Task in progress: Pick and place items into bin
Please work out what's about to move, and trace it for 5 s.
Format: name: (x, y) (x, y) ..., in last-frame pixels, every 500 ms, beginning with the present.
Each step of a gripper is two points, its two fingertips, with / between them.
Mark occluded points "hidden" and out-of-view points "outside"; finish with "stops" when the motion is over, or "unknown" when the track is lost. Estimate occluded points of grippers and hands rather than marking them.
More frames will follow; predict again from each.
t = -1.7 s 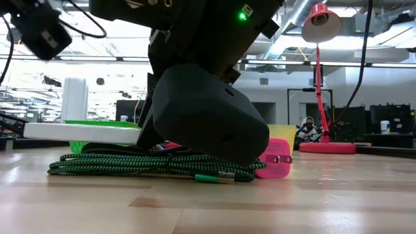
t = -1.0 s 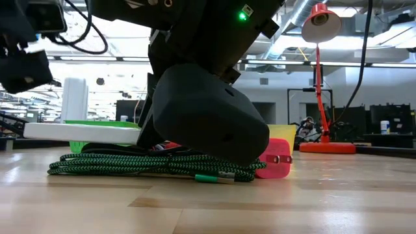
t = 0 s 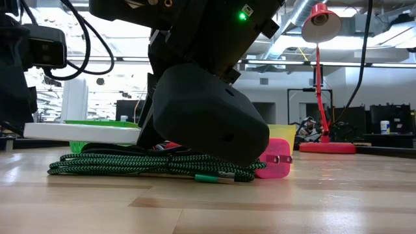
white labeled box: (88, 133) (88, 133) (88, 133) (88, 131) (94, 112) (84, 99) (77, 91) hidden (166, 5) (176, 60) (168, 89)
robot's left gripper: (30, 126)/(22, 99) (44, 141)/(41, 117) (62, 147)/(58, 122) (65, 143)/(58, 119) (59, 131)/(58, 129) (57, 128)/(55, 126) (35, 86)/(32, 81) (113, 5)/(112, 0) (146, 15)/(147, 13) (157, 69)/(158, 69) (146, 87)/(146, 87)
robot's right gripper: (141, 143)/(142, 127) (140, 143)/(141, 127) (140, 142)/(141, 127) (139, 142)/(140, 126) (138, 141)/(139, 126) (131, 133)/(133, 117) (119, 102)/(122, 87) (184, 44)/(178, 28) (238, 69)/(232, 56) (234, 95)/(230, 85) (244, 110)/(239, 102)

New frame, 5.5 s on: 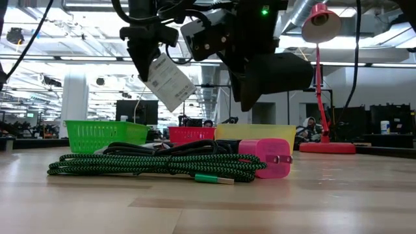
white labeled box: (168, 82) (174, 81) (177, 81) (178, 87) (178, 94) (179, 102) (181, 110) (183, 119) hidden hidden hidden
robot's left gripper: (146, 81)/(145, 81) (155, 81)/(154, 80) (155, 81)/(155, 81) (152, 93)/(152, 93) (156, 95)/(156, 95) (156, 100)/(156, 100) (159, 108)/(158, 108) (157, 108)/(156, 108) (162, 78)/(161, 76) outside outside
robot's right gripper: (246, 110)/(239, 102) (245, 110)/(240, 102) (245, 110)/(240, 102) (250, 113)/(246, 105) (254, 113)/(250, 104) (256, 114)/(253, 106) (257, 115)/(253, 106) (257, 114)/(253, 106) (257, 115)/(253, 107) (262, 118)/(258, 110) (301, 130)/(297, 125)

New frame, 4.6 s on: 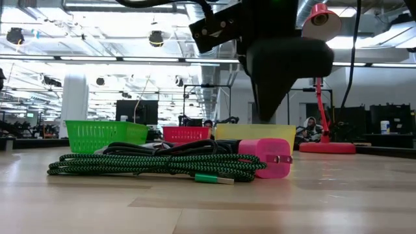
pink wall charger: (265, 158) (265, 158) (265, 158) (265, 158) (265, 158) (265, 158) (265, 158) (266, 158) (267, 158) (270, 158) (293, 129)
green braided USB cable: (157, 167) (157, 167) (157, 167) (157, 167) (157, 167) (157, 167) (161, 168) (166, 168) stops
robot's right gripper: (267, 120)/(263, 112) (303, 131)/(300, 126) (265, 103)/(275, 102) (235, 106)/(259, 107) (242, 117)/(269, 115) (242, 117)/(271, 115) (250, 133)/(281, 129) (260, 180)/(290, 170) (252, 178)/(280, 168) (242, 173)/(266, 165) (281, 156)/(295, 147)

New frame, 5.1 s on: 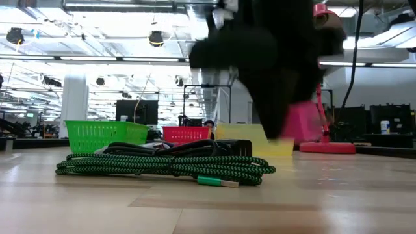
pink wall charger: (298, 122) (206, 77) (131, 45) (124, 80) hidden hidden hidden hidden hidden hidden hidden
robot's right gripper: (277, 138)/(291, 131) (132, 25)/(149, 34) (119, 39)/(131, 47) (109, 80)/(120, 87) (103, 80)/(120, 91) (176, 74)/(188, 84) (196, 92)/(209, 95) (208, 105)/(223, 107) (216, 103)/(233, 104) (255, 101)/(262, 96) (283, 19)/(283, 21)

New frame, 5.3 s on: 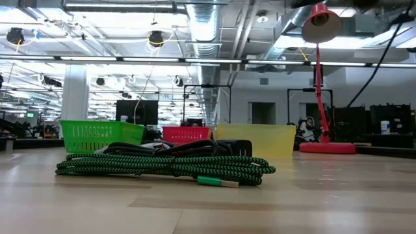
robot's right gripper: outside/(287, 8) outside (217, 11)/(228, 42) (231, 82)/(247, 99) (225, 110)/(242, 122) (230, 114)/(248, 127) (219, 142)/(238, 149) (227, 162)/(244, 164) (230, 162)/(242, 163) (230, 162)/(239, 161) (231, 163)/(233, 158)

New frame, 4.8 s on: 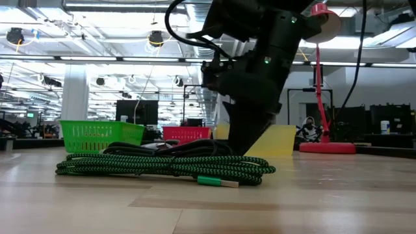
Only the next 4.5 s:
black wall charger: (228, 151) (226, 151) (213, 135) (169, 82) (134, 57) hidden hidden hidden hidden hidden
robot's right gripper: (230, 162)/(235, 159) (224, 159)/(224, 155) (221, 155)/(224, 151) (151, 67)/(160, 70) (122, 58)/(131, 65) (115, 54)/(125, 63) (118, 54)/(128, 63) (169, 97)/(181, 104) (187, 112)/(203, 120) (186, 116)/(203, 124)

